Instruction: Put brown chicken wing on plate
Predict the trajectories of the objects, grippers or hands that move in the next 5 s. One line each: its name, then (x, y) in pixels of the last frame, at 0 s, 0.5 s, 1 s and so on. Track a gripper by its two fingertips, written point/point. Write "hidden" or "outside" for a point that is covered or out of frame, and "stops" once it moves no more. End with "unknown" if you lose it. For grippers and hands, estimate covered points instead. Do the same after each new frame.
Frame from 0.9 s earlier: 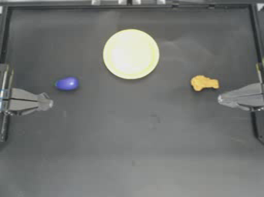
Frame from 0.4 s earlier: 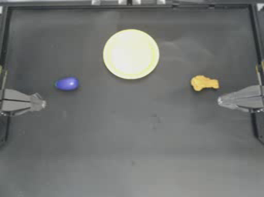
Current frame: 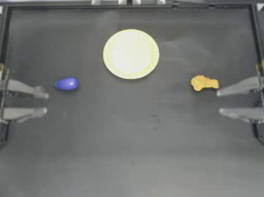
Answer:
brown chicken wing: (204, 83) (204, 83) (204, 83) (204, 83) (204, 83) (204, 83) (204, 83) (205, 83) (204, 81) (191, 68) (161, 51)
left gripper: (48, 97)/(47, 110) (55, 86)/(53, 117) (57, 86)/(55, 117) (59, 85)/(57, 117) (60, 85)/(59, 116) (62, 85)/(61, 116) (65, 85)/(65, 115) (65, 85)/(65, 115) (65, 85)/(65, 115) (66, 85)/(65, 115) (67, 86)/(68, 116)
right gripper: (217, 94)/(219, 111) (213, 72)/(213, 102) (219, 55)/(216, 82) (216, 57)/(212, 83) (212, 59)/(208, 83) (206, 64)/(203, 87) (201, 68)/(199, 90) (200, 72)/(198, 90) (199, 76)/(197, 87) (189, 63)/(187, 74) (160, 47)/(158, 57)

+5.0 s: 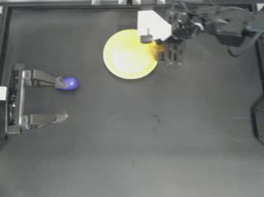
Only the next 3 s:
brown chicken wing: (161, 51) (141, 50) (131, 51) (130, 50) stops
right gripper: (160, 47)/(158, 57) (138, 45)/(137, 56) (127, 46)/(126, 56) (126, 43)/(126, 59) (126, 39)/(126, 59) (128, 35)/(128, 56) (132, 32)/(132, 53)

